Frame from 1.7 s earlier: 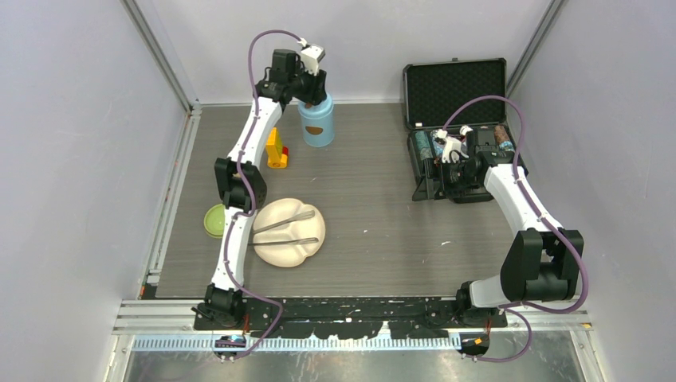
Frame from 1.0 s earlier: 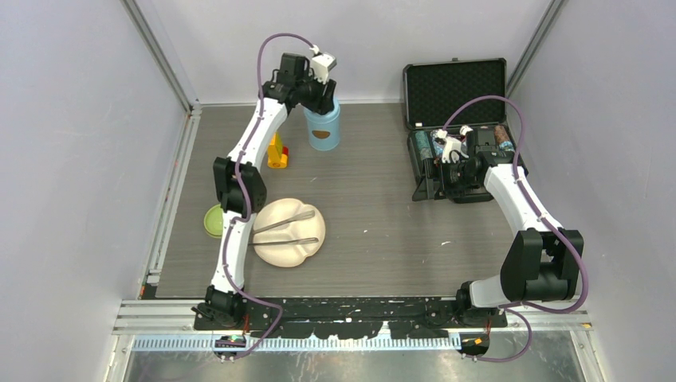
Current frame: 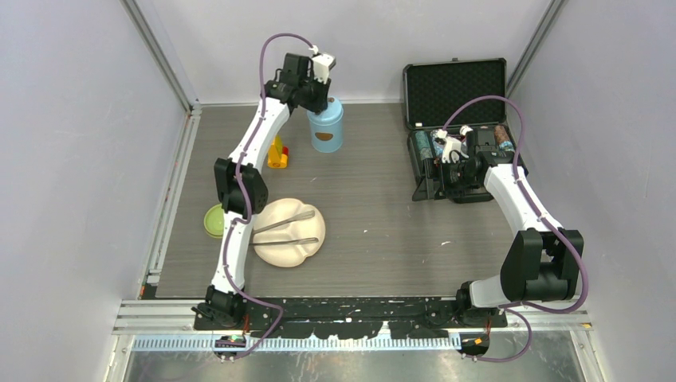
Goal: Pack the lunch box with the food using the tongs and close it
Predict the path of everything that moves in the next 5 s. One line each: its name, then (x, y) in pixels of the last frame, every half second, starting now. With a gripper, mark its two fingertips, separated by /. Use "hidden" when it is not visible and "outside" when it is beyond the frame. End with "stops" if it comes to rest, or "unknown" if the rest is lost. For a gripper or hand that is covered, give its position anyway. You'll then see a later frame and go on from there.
blue cylindrical lunch box: (326, 126) (337, 133) (351, 143) (373, 162) (386, 177) (391, 185) stops
robot's left gripper: (324, 105)/(328, 107) (332, 110)/(334, 111) (353, 126)/(354, 127) (375, 145)/(376, 146) (393, 165)/(394, 166) (390, 163)/(400, 173) (362, 124)/(382, 143) (212, 147)/(236, 145) (201, 199)/(218, 198) (200, 209)/(212, 209) (205, 211)/(206, 211)

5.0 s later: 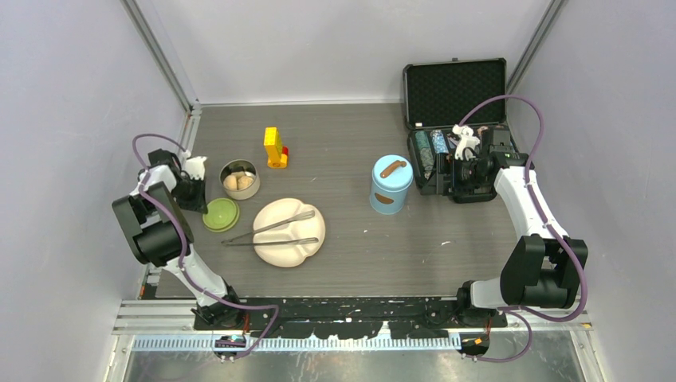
round green lid: (221, 214) (232, 195) (253, 184) (313, 208) (326, 224) (331, 228) (341, 184) (357, 150) (326, 173) (312, 185) (312, 184)
robot's left gripper: (204, 211)/(205, 211) (190, 193)/(191, 194) (247, 171)/(248, 172) (305, 195)/(306, 195) (325, 214)/(325, 214) (327, 217)/(329, 220) (276, 156)/(294, 165) (270, 146)/(289, 154) (287, 155)/(301, 162) (293, 162)/(301, 167) (300, 169)/(301, 169)
robot's right gripper: (422, 192)/(442, 193) (422, 189)/(442, 189) (405, 170)/(422, 150) (392, 178)/(396, 140) (356, 229)/(341, 200) (342, 217)/(340, 212) (352, 185)/(352, 178) (369, 155)/(373, 153) (335, 180)/(339, 180) (323, 189)/(326, 189) (324, 192)/(327, 192)

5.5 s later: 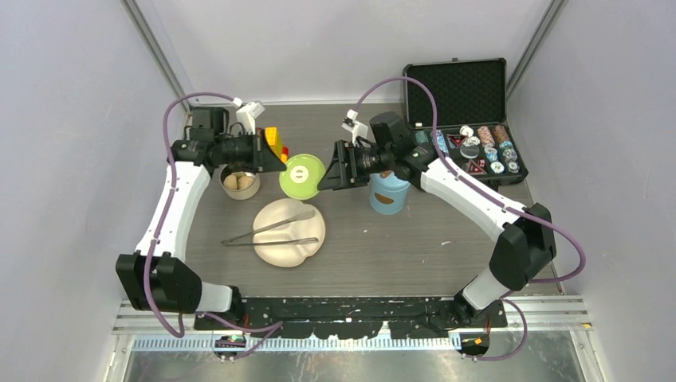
round green lid: (302, 176) (247, 171) (237, 173) (236, 172) (239, 170) stops
robot's left gripper: (284, 166)/(285, 166) (223, 167)/(224, 166) (218, 174)/(219, 174) (216, 172)/(217, 171) (221, 171)/(222, 170) (213, 176)/(224, 171) (213, 157)/(221, 157) (223, 170)/(233, 170) (228, 168)/(240, 170) (231, 167)/(245, 171) (235, 167)/(250, 171)
robot's right gripper: (319, 187)/(332, 187) (340, 191)/(358, 184) (368, 204)/(384, 192) (368, 207)/(383, 195) stops

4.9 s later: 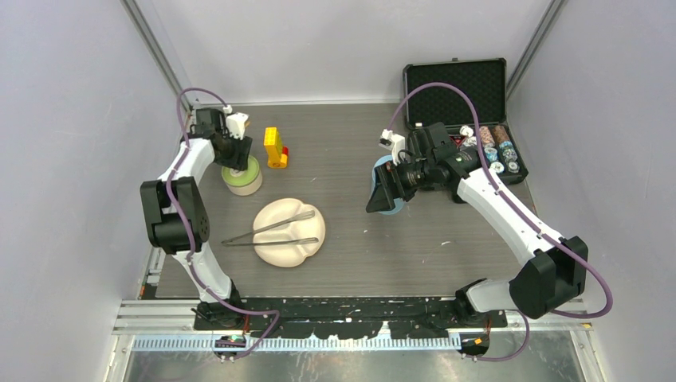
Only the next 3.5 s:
round green lid: (241, 170) (241, 172) (242, 173) (247, 174) (276, 179) (313, 184) (337, 198) (341, 201)
round metal food bowl: (243, 177) (244, 178) (244, 180) (249, 181) (277, 186) (313, 191) (337, 205) (341, 208)
robot's left gripper: (234, 167)/(249, 171) (234, 168)/(250, 173) (211, 167)/(227, 168) (228, 180)/(237, 179) (258, 181)/(266, 182) (295, 183)/(303, 187) (322, 195)/(331, 200) (300, 146)/(322, 155)
robot's right gripper: (367, 209)/(382, 199) (368, 210)/(383, 199) (368, 210)/(383, 199) (372, 205)/(388, 194) (380, 186)/(398, 176) (391, 171)/(412, 166) (401, 160)/(423, 159) (421, 143)/(444, 145)

